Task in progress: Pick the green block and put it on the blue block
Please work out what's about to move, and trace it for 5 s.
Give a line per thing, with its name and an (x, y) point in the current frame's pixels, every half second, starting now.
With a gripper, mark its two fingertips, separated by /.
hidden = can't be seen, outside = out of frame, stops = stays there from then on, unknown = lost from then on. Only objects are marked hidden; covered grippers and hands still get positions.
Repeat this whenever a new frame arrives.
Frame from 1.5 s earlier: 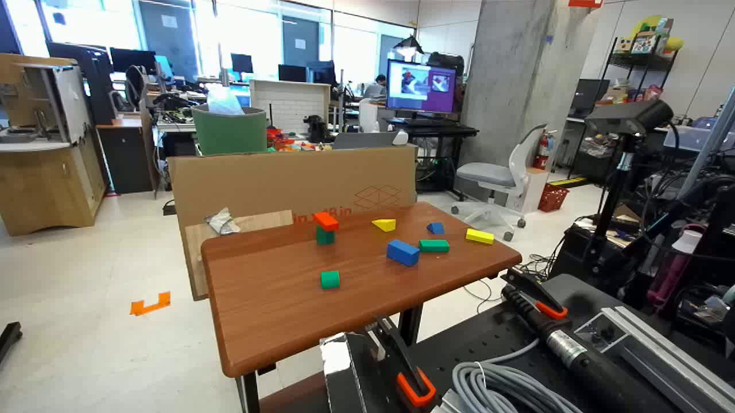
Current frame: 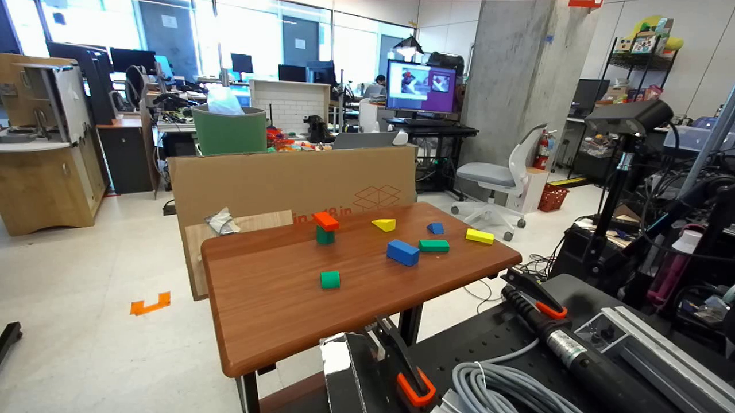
gripper: outside outside (501, 69)/(465, 78) (497, 122)/(484, 138) (467, 167)/(463, 184) (454, 194)/(462, 210) (453, 215)/(468, 229) (445, 227)/(457, 243) (428, 228)/(434, 246) (428, 230)/(434, 250) (437, 240)/(442, 254)

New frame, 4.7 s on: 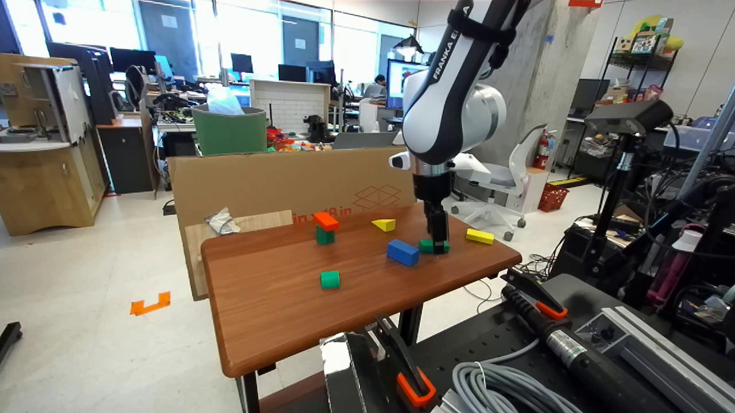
green rectangular block: (434, 245) (433, 245) (427, 245) (419, 246) (415, 246) (399, 242) (389, 240) (391, 238) (394, 247) stops
gripper: (433, 233)/(439, 252) (437, 241)/(441, 252) (438, 242)/(440, 250) (429, 250)/(427, 257) (427, 245)/(421, 252) (409, 251)/(399, 255) (395, 239)/(383, 242) (401, 241)/(388, 243) (404, 252)/(391, 254) (412, 246)/(381, 252) (427, 223)/(391, 231)

